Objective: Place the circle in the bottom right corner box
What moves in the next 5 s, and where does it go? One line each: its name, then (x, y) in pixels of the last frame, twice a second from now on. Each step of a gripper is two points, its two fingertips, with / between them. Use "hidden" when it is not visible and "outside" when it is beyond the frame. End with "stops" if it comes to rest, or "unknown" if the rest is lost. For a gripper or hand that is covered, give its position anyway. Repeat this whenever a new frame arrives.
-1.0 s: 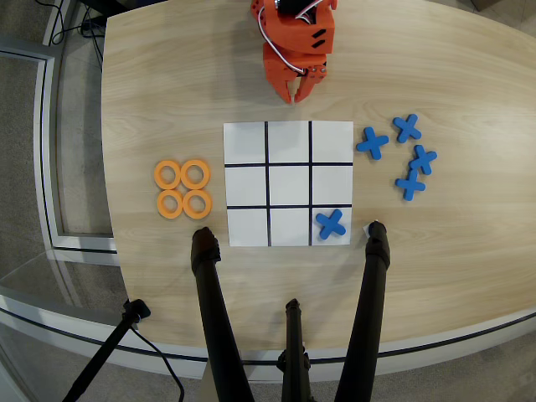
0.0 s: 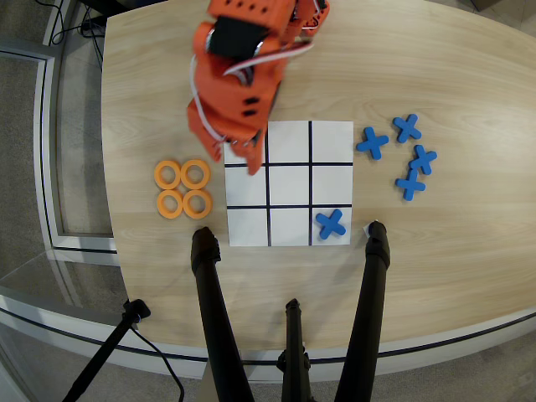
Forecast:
orange ring: (195, 174) (195, 174) (195, 174) (195, 173) (193, 169) (193, 165) (191, 137) hidden hidden hidden hidden
gripper: (220, 163)/(245, 175) (195, 177)/(218, 190) (198, 175)/(219, 188) (200, 176)/(220, 188) (194, 170)/(214, 183) (198, 157)/(219, 169) (199, 125)/(219, 137) (200, 115)/(203, 116) (223, 113)/(226, 115) (254, 150)/(257, 152) (253, 149)/(256, 150)

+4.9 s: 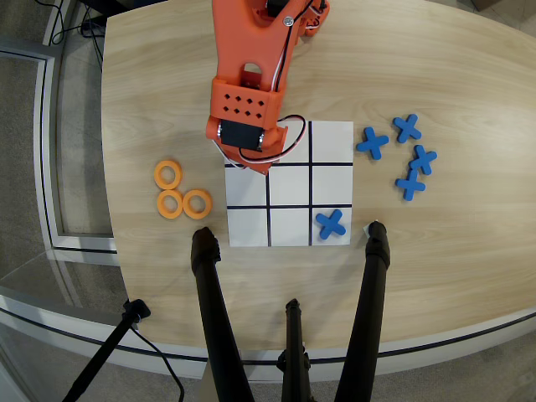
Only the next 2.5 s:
gripper: (253, 149)/(255, 151) (253, 148)/(260, 151) (233, 180)/(248, 187) (268, 109)/(272, 110) (235, 79)/(235, 79) (208, 23)/(208, 23)

